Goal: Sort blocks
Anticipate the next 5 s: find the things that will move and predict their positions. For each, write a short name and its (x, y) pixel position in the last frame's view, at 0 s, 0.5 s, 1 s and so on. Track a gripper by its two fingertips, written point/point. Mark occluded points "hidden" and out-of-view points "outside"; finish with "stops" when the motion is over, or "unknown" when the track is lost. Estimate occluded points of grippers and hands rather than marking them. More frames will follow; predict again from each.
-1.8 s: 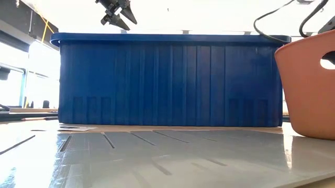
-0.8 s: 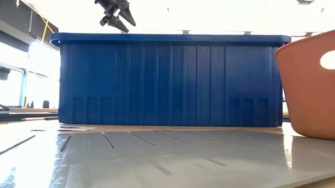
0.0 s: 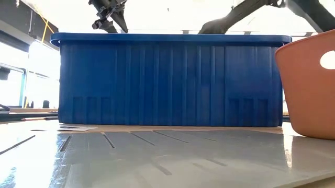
right gripper: (191, 86)/(212, 89) (193, 97)/(214, 98) (193, 96)/(213, 98) (195, 97)/(215, 98) (198, 98)/(215, 99) (198, 98)/(214, 99) (202, 99)/(215, 100) (207, 96)/(218, 97) (208, 45)/(219, 48) (217, 0)/(229, 4) outside

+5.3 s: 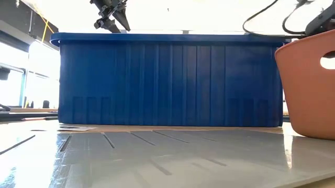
pink block: hidden hidden hidden hidden hidden hidden (199, 23) (267, 3) hidden hidden hidden
right gripper: (318, 66)/(334, 71) outside (190, 27)/(211, 33) (183, 76)/(204, 79) (193, 101)/(207, 103) (191, 82)/(202, 85) (194, 23)/(201, 29) (273, 16)/(286, 26) (312, 57)/(327, 63) outside outside

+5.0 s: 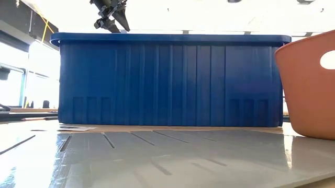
right gripper: outside (161, 22)/(168, 30) (165, 56)/(181, 62) (172, 84)/(189, 88) (177, 90)/(188, 92) (174, 65)/(185, 68) outside outside outside (305, 58)/(319, 64) outside

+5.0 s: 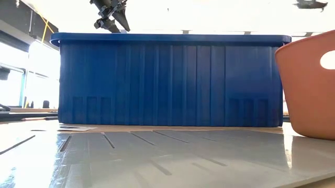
right gripper: outside outside outside outside (273, 46)/(280, 44) (286, 44)/(288, 41) (289, 48)/(292, 42) (282, 47)/(285, 41) (274, 46)/(277, 40) (269, 46)/(276, 42) (271, 46)/(276, 42)

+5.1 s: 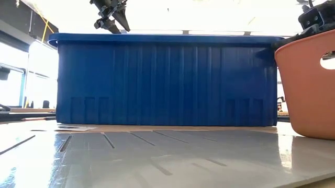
left gripper: (129, 31)/(122, 35) (137, 21)/(131, 31) outside outside (77, 0)/(73, 0) (78, 3)/(77, 5) (78, 5)/(80, 9) (77, 6)/(83, 14) (77, 8)/(85, 18) stops

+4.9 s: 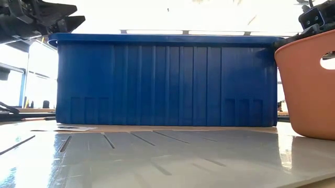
left gripper: (77, 8)/(85, 18) (73, 6)/(81, 14) (68, 3)/(75, 8) (62, 1)/(69, 2) (64, 0)/(71, 0) stops
right gripper: (271, 46)/(276, 42) outside outside outside outside outside (229, 0)/(238, 9) (230, 19)/(242, 26) (230, 54)/(250, 58) (238, 72)/(260, 74) (232, 81)/(254, 83)

